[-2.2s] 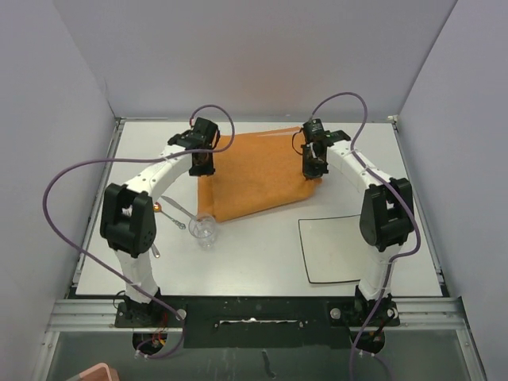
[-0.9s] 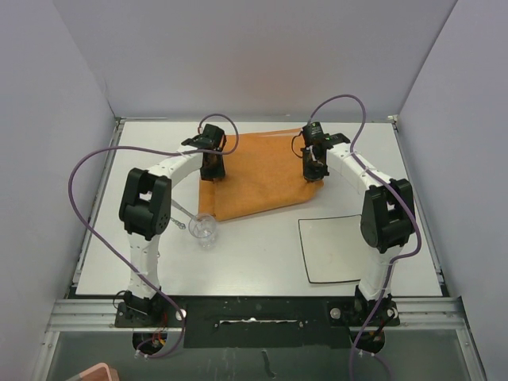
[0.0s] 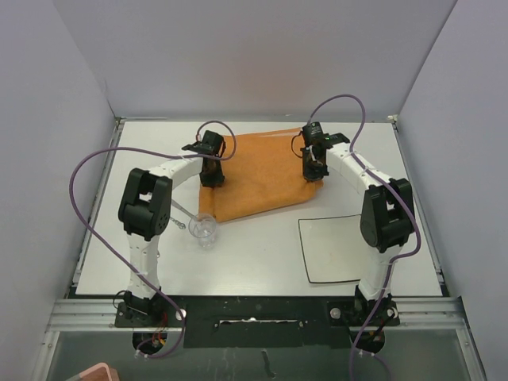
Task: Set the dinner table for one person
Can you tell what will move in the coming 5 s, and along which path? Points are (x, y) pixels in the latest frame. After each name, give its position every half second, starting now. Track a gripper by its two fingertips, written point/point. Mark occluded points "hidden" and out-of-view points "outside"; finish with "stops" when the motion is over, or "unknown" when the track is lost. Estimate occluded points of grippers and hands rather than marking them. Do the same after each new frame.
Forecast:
orange cloth placemat: (256, 172) (258, 171) (260, 164) (257, 155) (253, 148) (251, 148) (249, 157) (248, 165) stops
robot's left gripper: (214, 186)/(219, 185) (221, 179)/(222, 179) (221, 162)/(222, 161) (216, 151)/(217, 151) (214, 124)/(215, 124) (213, 123)/(214, 123) (207, 133)/(210, 132) (201, 131)/(213, 131) (184, 194)/(197, 191) (198, 187)/(210, 183) (194, 190)/(206, 185)
robot's right gripper: (310, 180)/(311, 180) (309, 179)/(311, 179) (310, 172)/(312, 172) (305, 152)/(306, 152) (297, 133)/(298, 133) (298, 119)/(300, 118) (290, 158)/(304, 155) (293, 133)/(317, 130) (294, 152)/(320, 147) (298, 153)/(324, 148) (298, 153)/(324, 148)

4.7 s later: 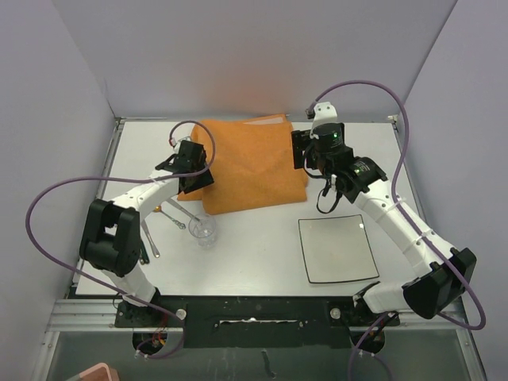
orange cloth placemat: (247, 165) (247, 166) (248, 166) (254, 167) (261, 169) (267, 173) (267, 179) stops
robot's left gripper: (197, 187)/(209, 182) (196, 192)/(208, 187) (206, 194)/(216, 190) (200, 199)/(211, 194) (216, 196)/(217, 196) (251, 216)/(252, 216) (240, 218)/(243, 218) (220, 176)/(237, 175) (204, 190)/(219, 187) (217, 194)/(231, 189) (223, 196)/(236, 191)
robot's right gripper: (298, 153)/(325, 148) (297, 154)/(322, 148) (296, 154)/(322, 148) (294, 154)/(320, 149) (294, 156)/(319, 150) (297, 156)/(322, 151) (300, 156)/(327, 151) (298, 170)/(325, 164) (284, 189)/(308, 180) (286, 189)/(310, 178) (288, 188)/(313, 177)

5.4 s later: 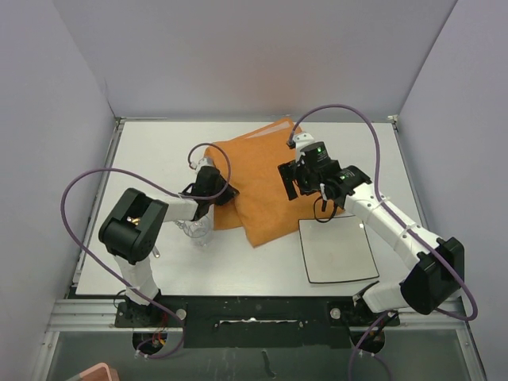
orange cloth placemat: (271, 182) (269, 180) (265, 180) (265, 174) (268, 165) (270, 162) (272, 163) (272, 164) (269, 164) (261, 165) (253, 161)
robot's left gripper: (237, 192)/(238, 191) (254, 144)/(255, 144) (239, 140)/(240, 140) (249, 136)/(251, 135) (258, 129)/(260, 129) (255, 125)/(256, 125) (255, 126)/(257, 125) (254, 130)/(255, 130) (252, 132)/(253, 131) (245, 135)/(247, 135) (245, 127)/(247, 126)
robot's right gripper: (289, 189)/(313, 178) (289, 191)/(312, 181) (281, 192)/(304, 179) (273, 197)/(294, 180) (269, 213)/(292, 193) (259, 227)/(267, 205) (251, 218)/(257, 201) (261, 187)/(274, 172) (263, 181)/(267, 177) (297, 143)/(298, 143) (265, 179)/(291, 167)

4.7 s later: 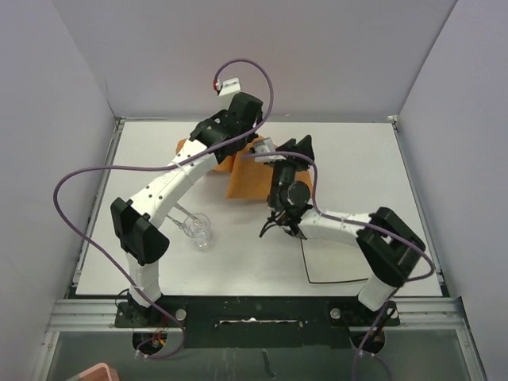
orange cloth placemat: (256, 167) (251, 158) (262, 162) (272, 167) (277, 163) (286, 160) (296, 165) (313, 173) (292, 179) (294, 175) (297, 173)
robot's left gripper: (243, 132)/(244, 131) (249, 118)/(251, 117) (263, 122)/(265, 121) (270, 124)/(272, 124) (271, 127)/(272, 127) (258, 131)/(259, 130) (229, 141)/(251, 139) (223, 153)/(247, 157) (250, 169)/(267, 176) (253, 167)/(266, 178) (248, 197)/(258, 212)
robot's right gripper: (295, 138)/(308, 135) (255, 193)/(277, 180) (248, 200)/(265, 186) (249, 190)/(267, 178) (288, 160)/(290, 160) (325, 124)/(328, 124) (325, 117)/(328, 116) (340, 116)/(343, 115) (326, 119)/(329, 117) (327, 117)/(330, 116) (338, 102)/(341, 101)

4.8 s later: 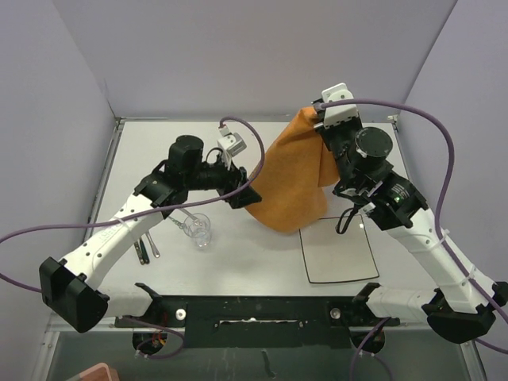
orange cloth placemat: (295, 172) (300, 173) (306, 175) (311, 176) (314, 176) (313, 175) (312, 175) (307, 174) (298, 171) (292, 172) (282, 173)
robot's left gripper: (251, 183)/(262, 198) (244, 194)/(255, 211) (249, 182)/(260, 202) (251, 186)/(261, 206) (264, 186)/(269, 208) (273, 200)/(274, 221) (273, 195)/(276, 216) (271, 196)/(271, 197) (233, 167)/(234, 168) (217, 155)/(219, 157) (212, 150)/(214, 151)
robot's right gripper: (333, 108)/(336, 107) (339, 105)/(343, 103) (349, 106)/(353, 104) (359, 103)/(364, 101) (359, 104)/(364, 102) (347, 104)/(351, 102) (354, 102)/(358, 100) (356, 105)/(360, 103) (346, 129)/(350, 127) (348, 152)/(351, 151) (329, 163)/(332, 162)

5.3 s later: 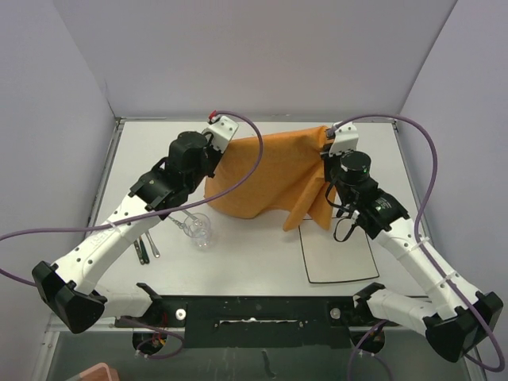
orange cloth placemat: (275, 173) (257, 164) (252, 156) (252, 135) (254, 130) (250, 167) (246, 200) (258, 193) (267, 183) (257, 177) (255, 173)
clear drinking glass: (198, 230) (198, 230) (198, 230) (198, 230) (198, 230) (196, 236) (192, 246) stops
robot's left gripper: (210, 148)/(212, 149) (196, 136)/(198, 136) (194, 123)/(195, 124) (202, 106)/(204, 106) (197, 74)/(199, 74) (217, 203)/(219, 203) (210, 204)/(212, 204) (218, 176)/(220, 176) (200, 160)/(202, 160) (184, 154)/(186, 154) (192, 148)/(194, 149)
robot's right gripper: (329, 154)/(332, 153) (310, 143)/(313, 142) (304, 125)/(307, 125) (303, 116)/(306, 115) (301, 82)/(304, 81) (279, 203)/(281, 202) (282, 204)/(284, 202) (307, 167)/(309, 166) (326, 152)/(329, 150) (316, 155)/(318, 153) (303, 145)/(306, 144)

